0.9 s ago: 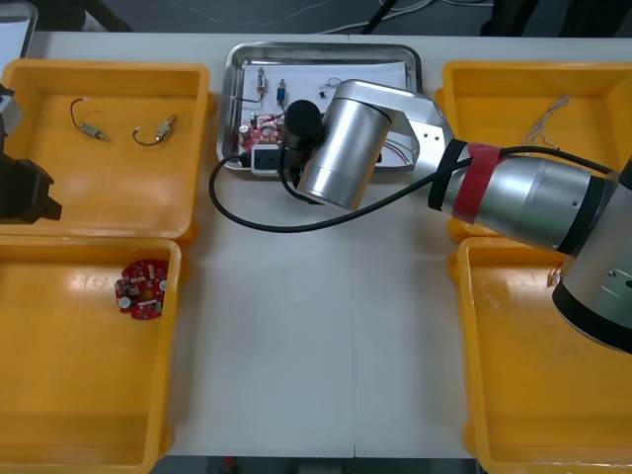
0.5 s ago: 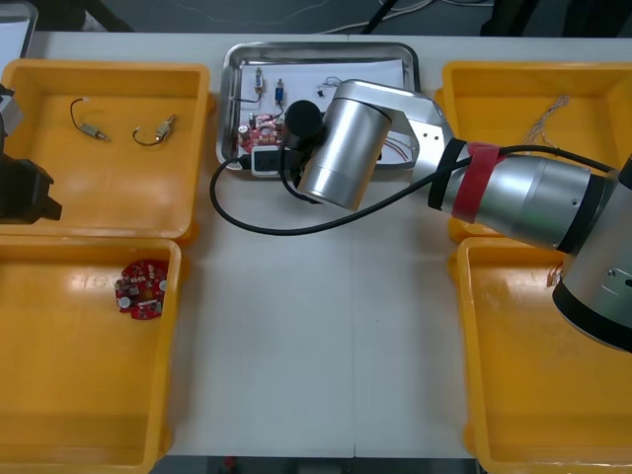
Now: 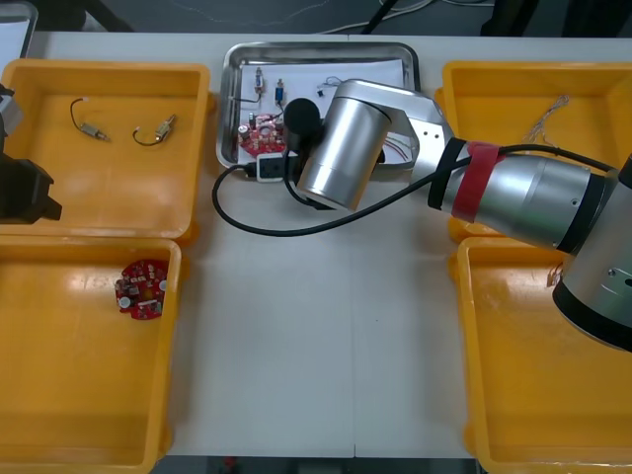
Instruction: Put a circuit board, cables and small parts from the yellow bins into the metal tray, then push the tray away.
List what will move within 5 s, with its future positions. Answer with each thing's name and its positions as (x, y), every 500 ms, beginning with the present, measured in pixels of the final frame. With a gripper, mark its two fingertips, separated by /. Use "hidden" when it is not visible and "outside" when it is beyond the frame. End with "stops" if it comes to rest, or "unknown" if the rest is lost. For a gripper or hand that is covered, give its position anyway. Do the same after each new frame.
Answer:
robot's right gripper: (322, 192)/(321, 163) (335, 167)/(338, 135) (370, 146)/(379, 112) (443, 147)/(463, 117) (521, 170)/(552, 150) (576, 193)/(615, 188) (619, 236)/outside (602, 246)/outside (589, 270)/(627, 276) (580, 276)/(618, 280) (580, 280)/(618, 281)

